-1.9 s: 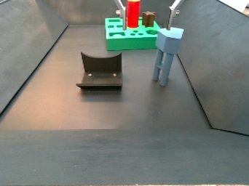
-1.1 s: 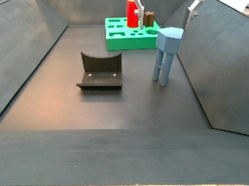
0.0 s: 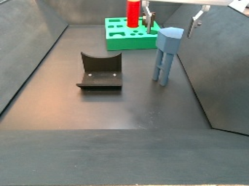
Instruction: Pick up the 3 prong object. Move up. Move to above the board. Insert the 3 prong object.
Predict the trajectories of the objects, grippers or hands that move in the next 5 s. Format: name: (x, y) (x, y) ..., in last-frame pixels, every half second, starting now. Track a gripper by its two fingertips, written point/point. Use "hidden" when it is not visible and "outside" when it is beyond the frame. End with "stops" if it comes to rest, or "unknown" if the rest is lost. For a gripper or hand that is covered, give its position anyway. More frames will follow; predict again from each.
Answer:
blue three-prong object: (167, 52) (167, 52) (167, 52) (168, 52) (170, 52) (173, 52) (177, 38) (172, 17) (167, 3) (160, 1) hidden
gripper: (151, 33)/(185, 36) (153, 33)/(187, 38) (154, 39)/(186, 45) (162, 48)/(176, 51) (163, 48)/(177, 51) (165, 48)/(180, 51) (168, 32)/(183, 35) (164, 9)/(180, 11) outside outside outside

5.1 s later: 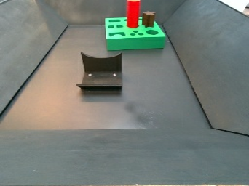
blue three-prong object: hidden hidden hidden hidden (138, 1) (139, 1) (141, 3) (142, 5) (141, 7) (140, 9) (139, 11)
gripper: outside outside outside outside outside outside outside outside outside (135, 2)/outside (133, 5)/(140, 3)

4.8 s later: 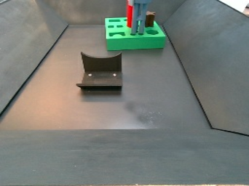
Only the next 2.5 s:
blue three-prong object: (139, 10) (139, 12) (140, 13) (141, 14) (142, 17) (137, 23)
gripper: (134, 4)/(141, 2) (133, 6)/(140, 4) (134, 9)/(141, 7) (134, 9)/(142, 7) (134, 13)/(142, 11) (130, 22)/(138, 20)

